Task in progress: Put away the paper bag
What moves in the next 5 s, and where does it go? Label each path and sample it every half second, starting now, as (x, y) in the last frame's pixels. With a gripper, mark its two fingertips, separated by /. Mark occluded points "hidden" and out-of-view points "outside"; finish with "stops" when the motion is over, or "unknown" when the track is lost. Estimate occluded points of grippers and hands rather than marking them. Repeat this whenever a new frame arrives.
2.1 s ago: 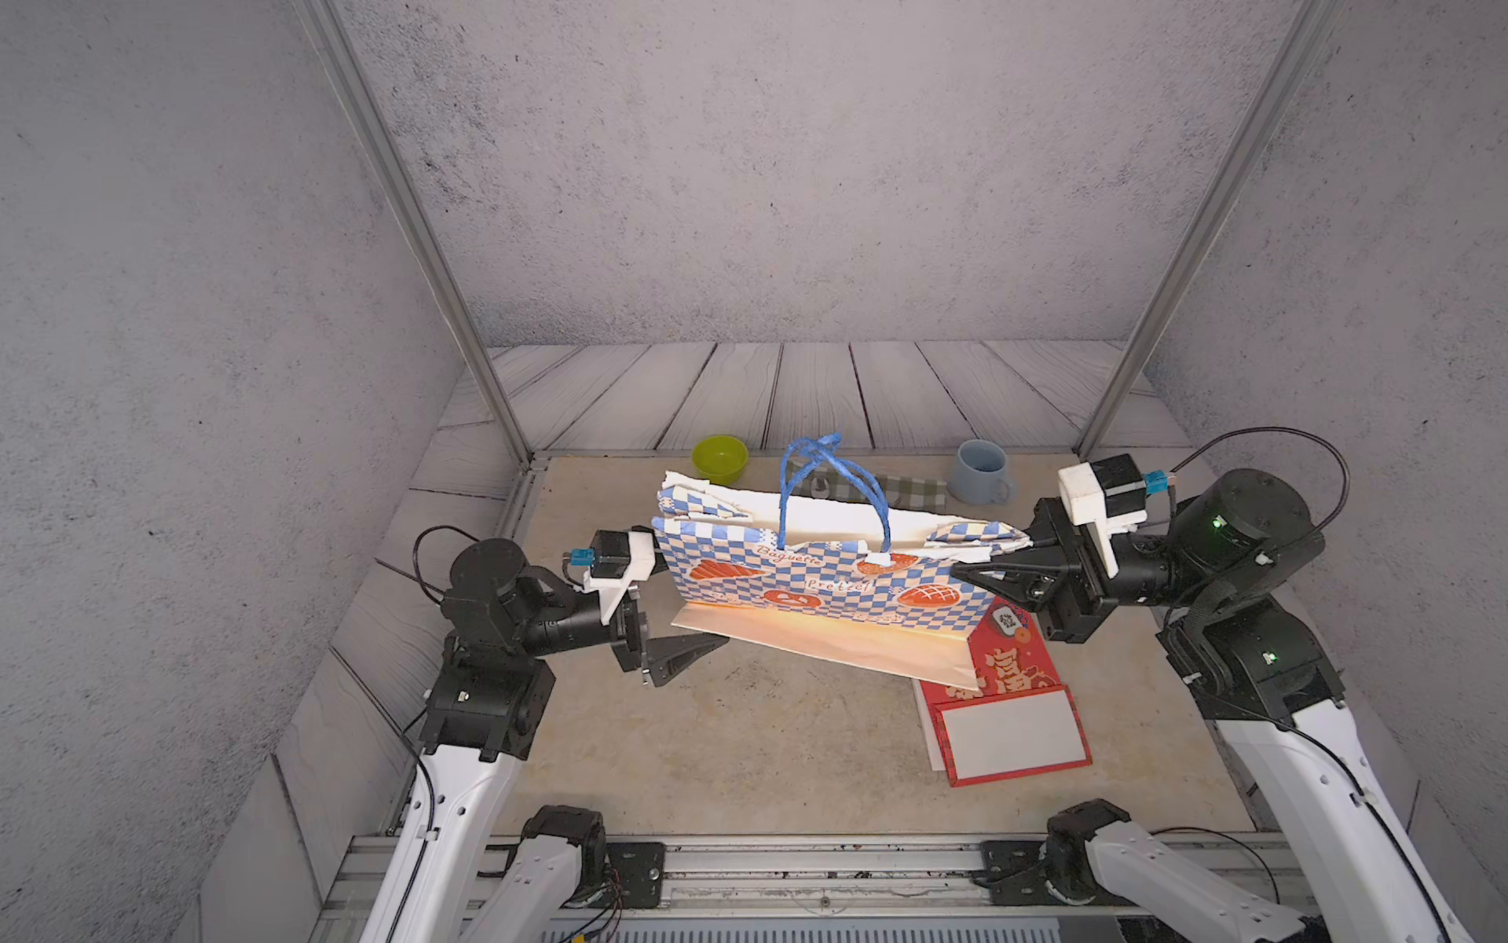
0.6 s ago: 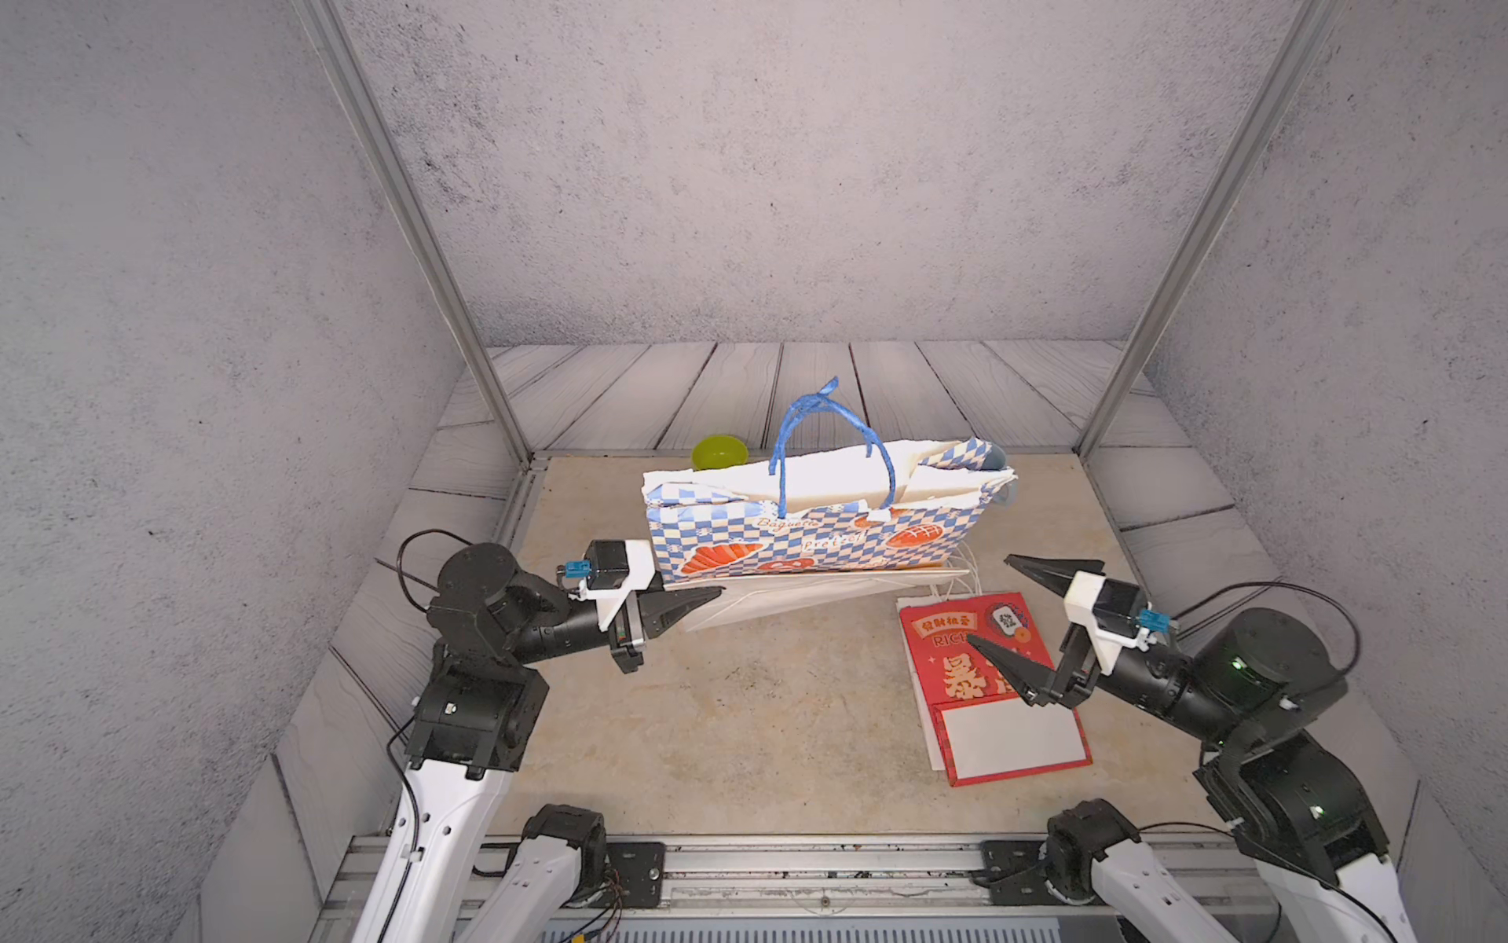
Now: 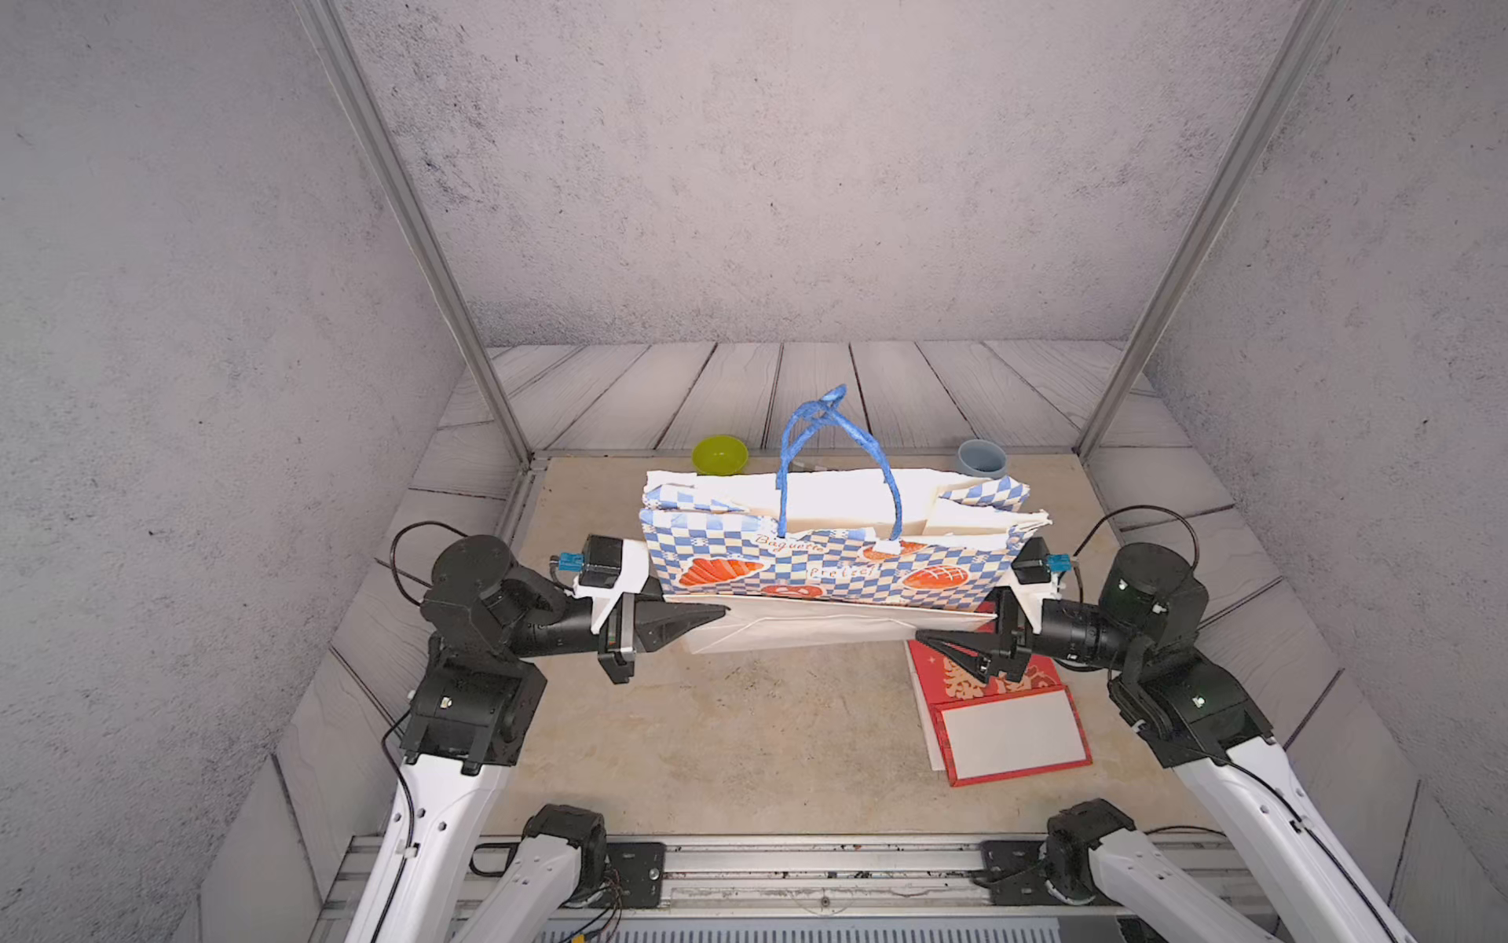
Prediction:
robot's right gripper: (919, 634)/(928, 576) (924, 618)/(924, 606) (934, 614)/(933, 583) (935, 600)/(934, 564) (939, 587)/(939, 555) (945, 569)/(946, 537) (963, 531)/(963, 528) (973, 524)/(974, 509) (965, 565)/(979, 489) (974, 641)/(995, 549) (936, 627)/(952, 558)

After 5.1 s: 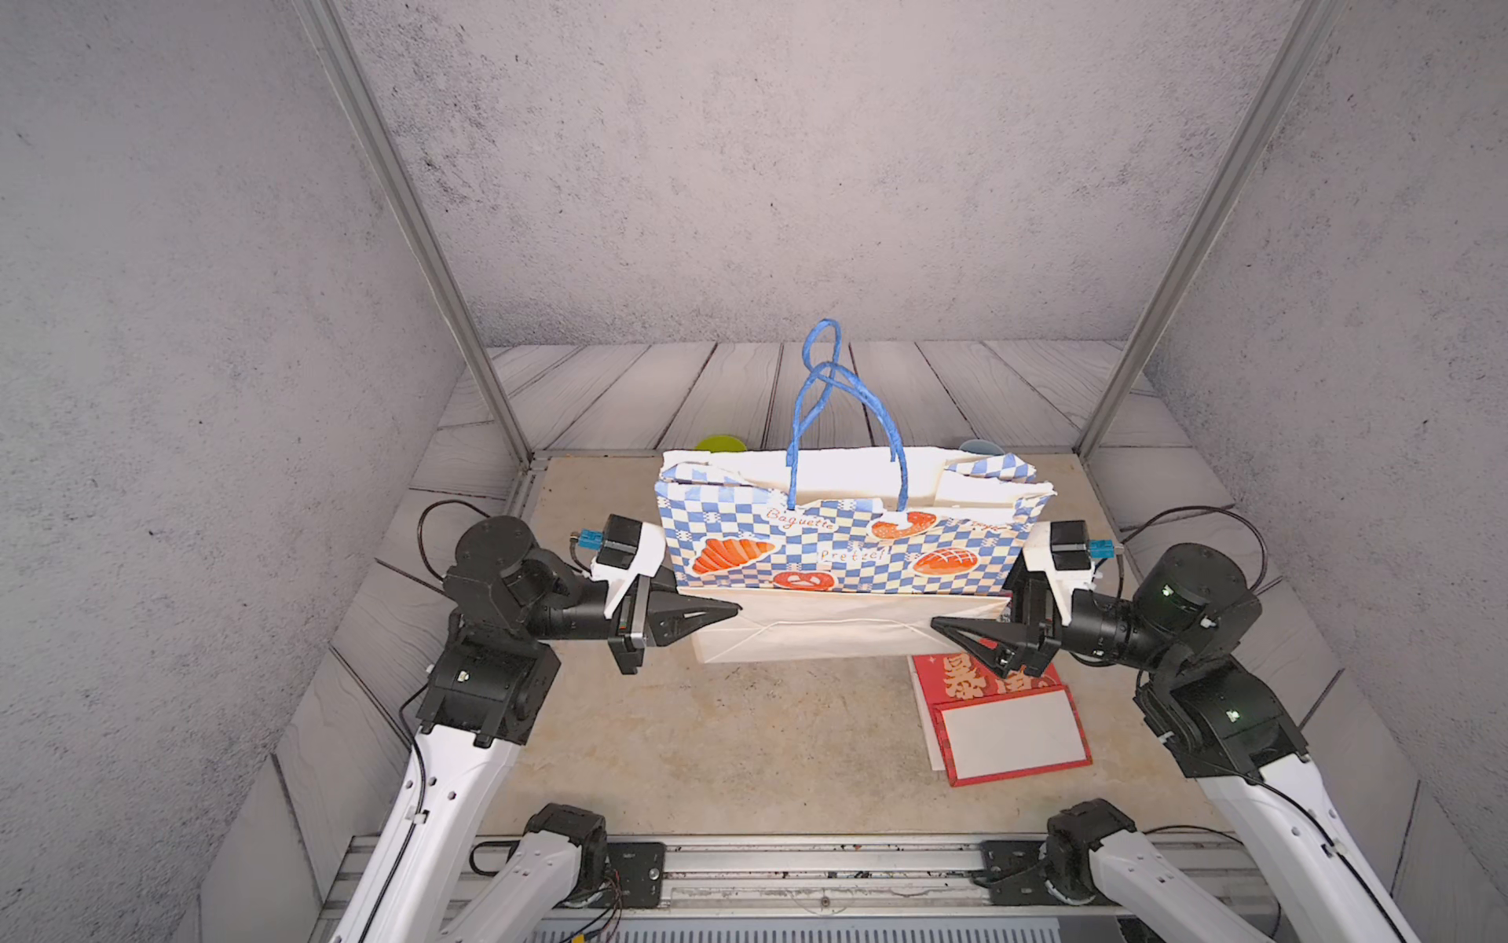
robot's left gripper: (737, 604)/(737, 607) (738, 584)/(738, 591) (736, 560)/(737, 594) (733, 571)/(733, 577) (725, 549)/(726, 559) (718, 531)/(721, 558) (713, 523)/(717, 557) (710, 528)/(710, 530) (704, 506)/(709, 531) (698, 482)/(713, 551) (704, 528)/(725, 617)
robot's right gripper: (935, 621)/(945, 558) (945, 594)/(945, 591) (947, 590)/(947, 587) (948, 596)/(948, 593) (946, 601)/(946, 598) (946, 605)/(946, 603) (948, 608)/(948, 605) (947, 614)/(947, 611) (948, 616)/(948, 614) (947, 617)/(947, 615) (961, 605)/(961, 602)

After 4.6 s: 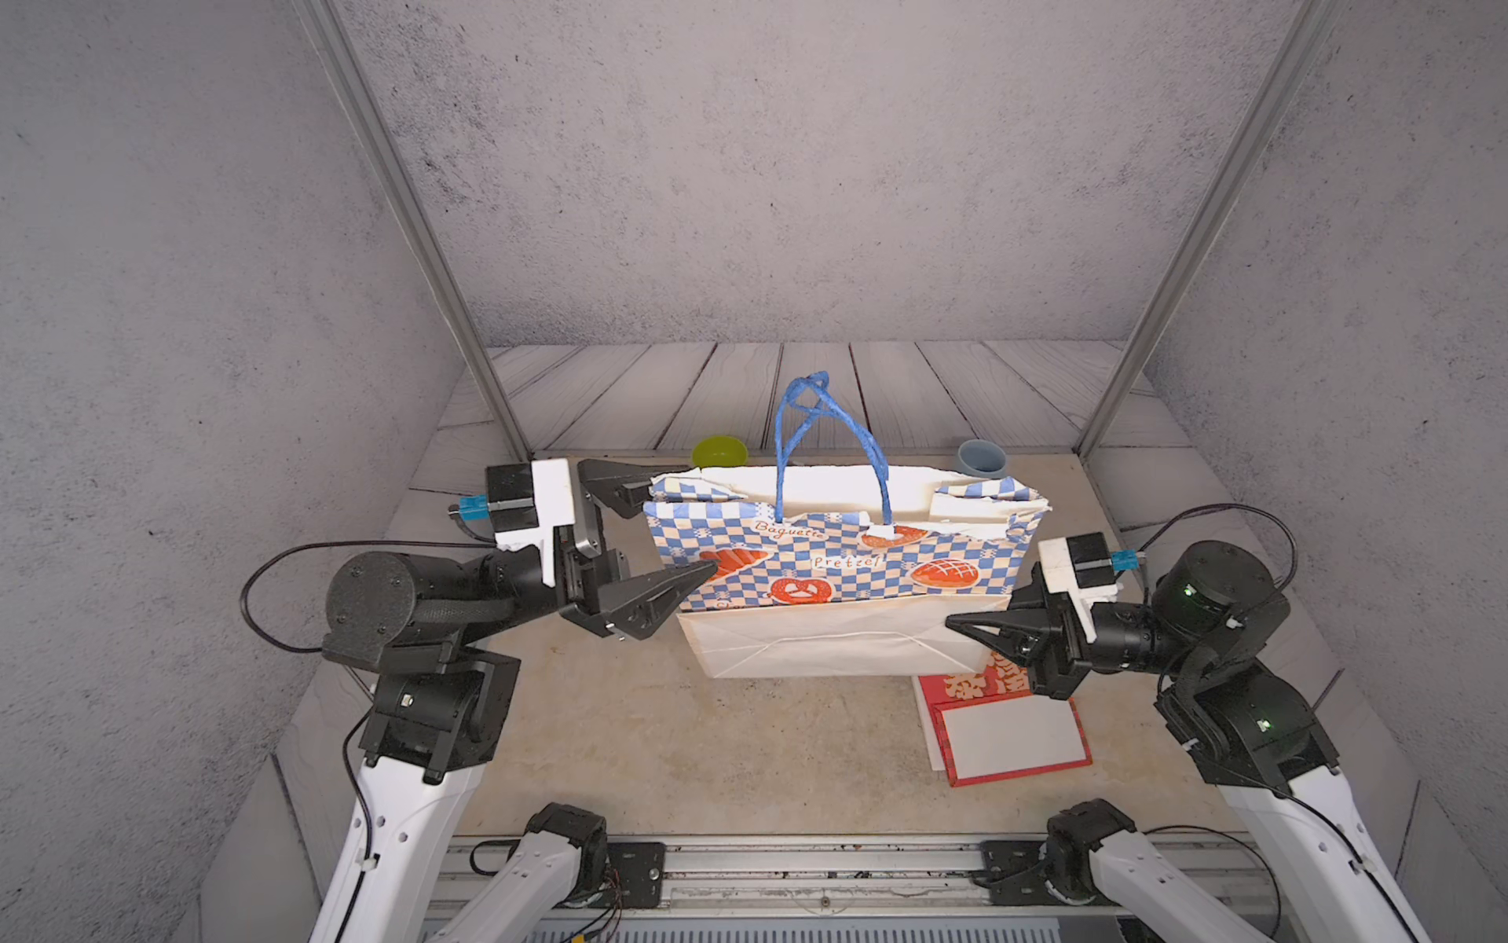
blue checkered paper bag: (844, 568) (862, 542) (862, 535) (865, 528) (865, 525) (862, 528) (865, 521) (858, 530) stops
robot's left gripper: (692, 470)/(715, 559) (714, 539)/(731, 623) (739, 574)/(740, 602) (740, 575)/(740, 606) (749, 600)/(749, 611) (751, 590)/(750, 619) (752, 612)/(752, 614) (748, 574)/(750, 623) (743, 573)/(744, 576) (738, 567)/(738, 569) (733, 540)/(736, 593)
robot's right gripper: (947, 617)/(947, 614) (963, 603)/(963, 600) (962, 596)/(962, 593) stops

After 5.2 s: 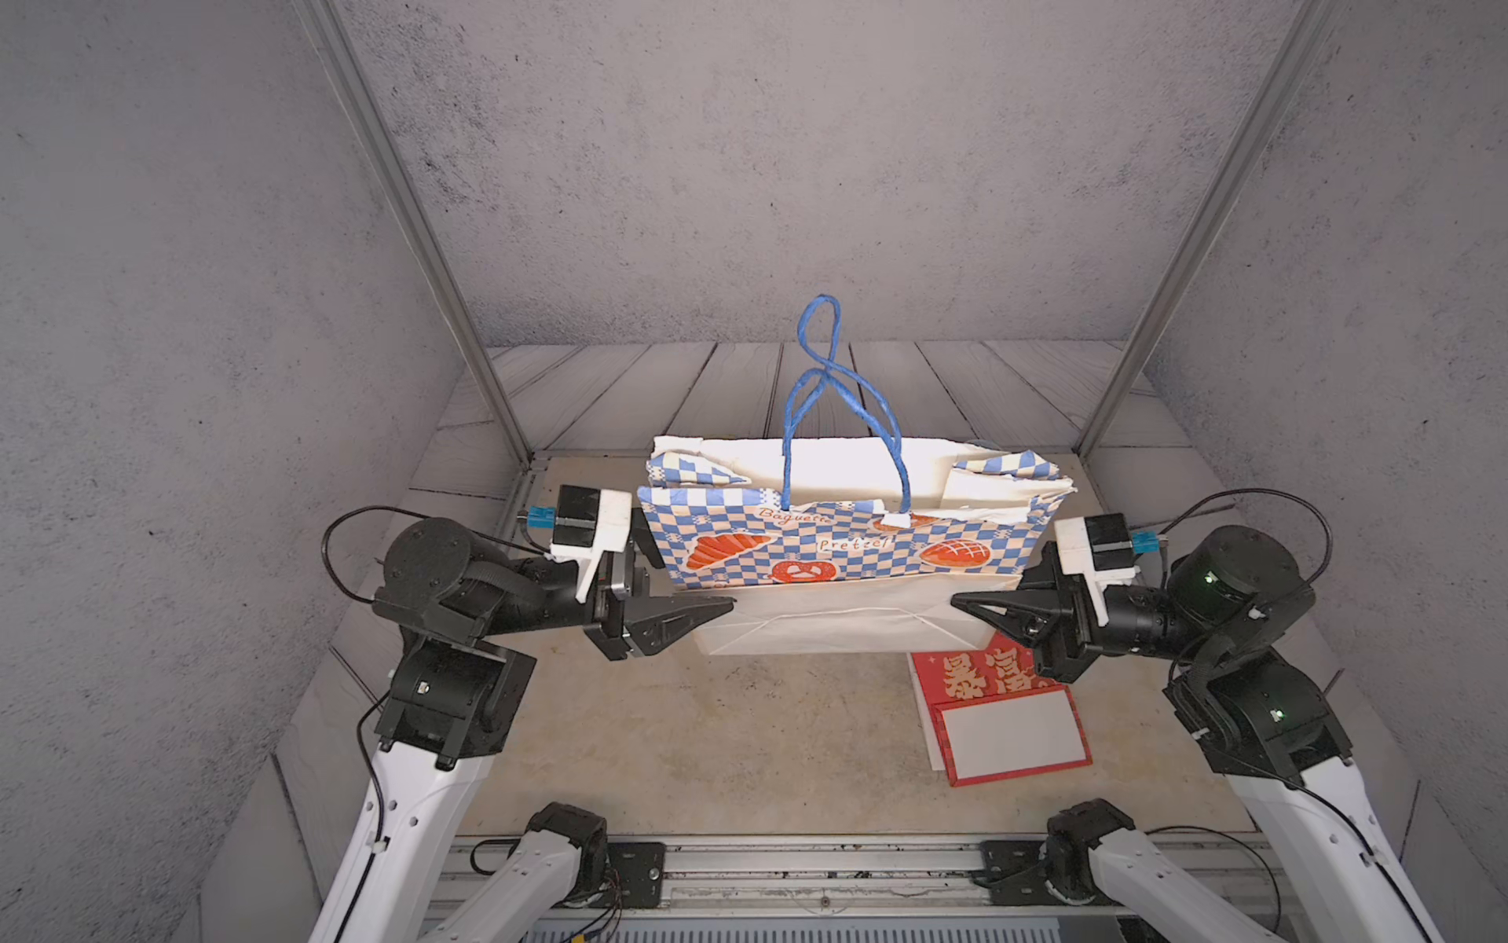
blue checkered paper bag: (851, 540) (843, 533) (836, 527) (893, 557) (966, 596) (1038, 626) (1036, 652) (1020, 668) (1008, 680) stops
robot's left gripper: (730, 540)/(732, 599) (735, 577)/(735, 605) (733, 580)/(733, 582) (748, 574)/(749, 575) (897, 617)/(898, 618) (1000, 640)/(1001, 641) (1007, 658)/(1009, 658) (988, 675)/(990, 675) (936, 685)/(966, 679) (857, 629)/(897, 622) (610, 591)/(664, 578)
robot's right gripper: (954, 595)/(954, 592) (957, 596)/(957, 593) (959, 620)/(964, 554) (1002, 602)/(1056, 561) (1030, 590)/(1091, 556) (1040, 602)/(1100, 571) (1046, 608)/(1106, 581) (1049, 611)/(1109, 587) (1045, 611)/(1105, 588) (1042, 605)/(1103, 589) (1001, 602)/(1072, 606)

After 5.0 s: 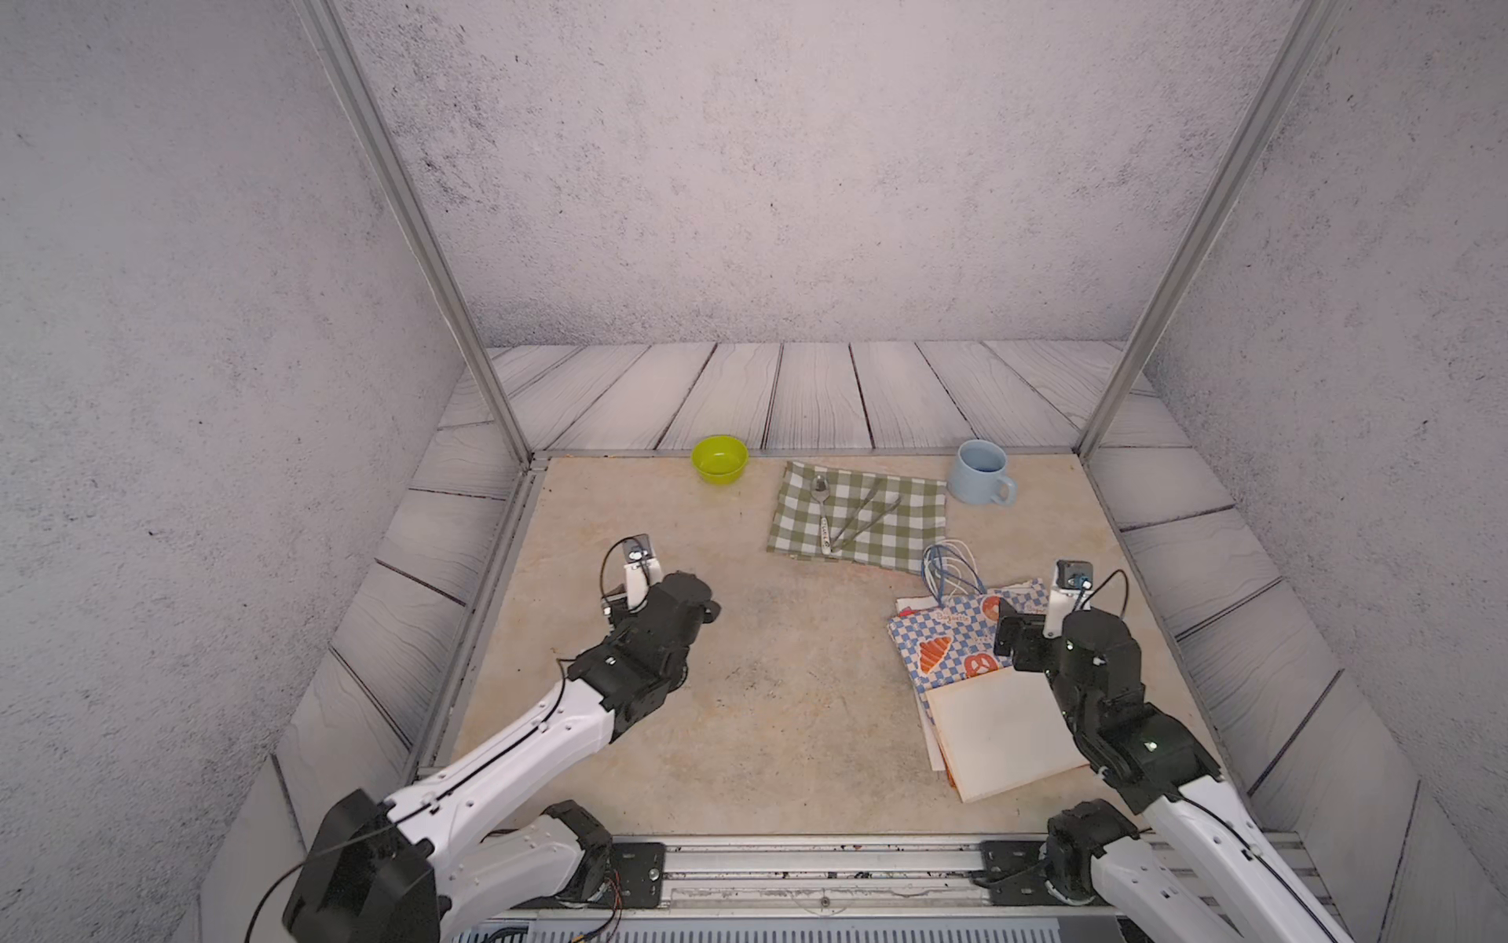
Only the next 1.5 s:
robot's left gripper: (625, 589)/(679, 577) (540, 612)/(603, 597) (578, 572)/(638, 572) (571, 576)/(630, 571)
robot's right gripper: (1005, 601)/(1075, 606) (1002, 583)/(1064, 591) (989, 573)/(1048, 579) (989, 571)/(1047, 577)

